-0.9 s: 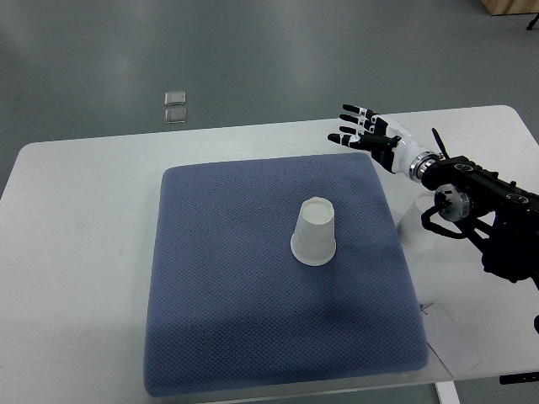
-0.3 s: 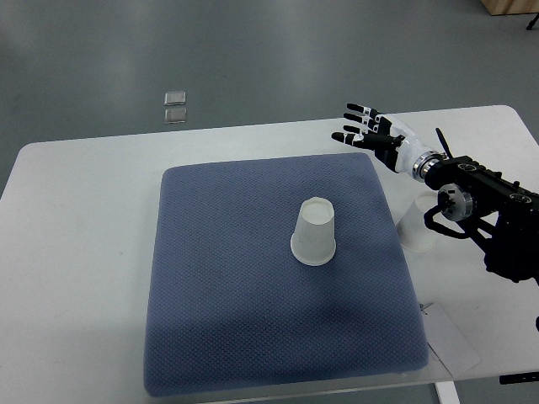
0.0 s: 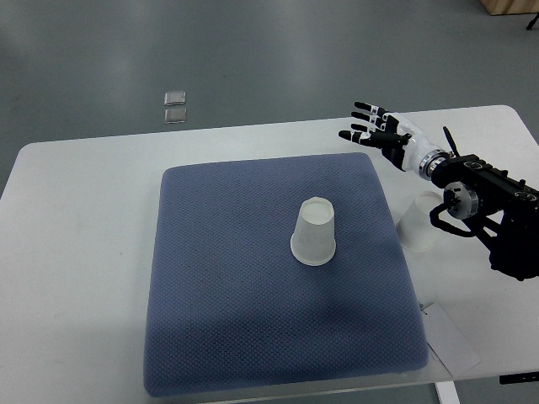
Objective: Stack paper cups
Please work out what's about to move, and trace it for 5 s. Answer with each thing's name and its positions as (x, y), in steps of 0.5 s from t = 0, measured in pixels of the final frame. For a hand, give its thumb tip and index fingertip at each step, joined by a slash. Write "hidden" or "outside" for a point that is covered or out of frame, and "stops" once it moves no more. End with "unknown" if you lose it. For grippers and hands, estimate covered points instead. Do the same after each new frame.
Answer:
white paper cup: (421, 222) (421, 222) (421, 222) (421, 222) (421, 222) (421, 222) (422, 211) (397, 119) (339, 163) (323, 184) (318, 195)
five-fingered robot hand: (339, 134)/(351, 126) (351, 125)/(363, 117) (366, 133)/(378, 115) (408, 177)/(402, 141) (438, 216)/(418, 173) (433, 233)/(407, 197) (428, 212)/(409, 192) (410, 121)/(386, 96) (353, 163)/(322, 142) (337, 184)/(305, 167) (332, 195)/(300, 180)

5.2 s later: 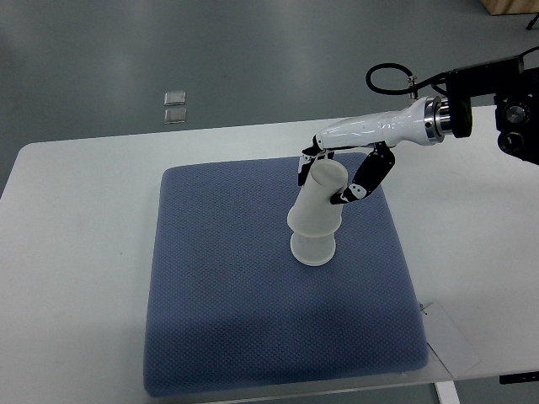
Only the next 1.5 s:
white paper cup: (318, 199) (315, 223) stops
five-fingered robot hand: (331, 199)/(299, 184) (346, 202)/(289, 159) (352, 173)/(320, 141) (356, 139)/(358, 124)

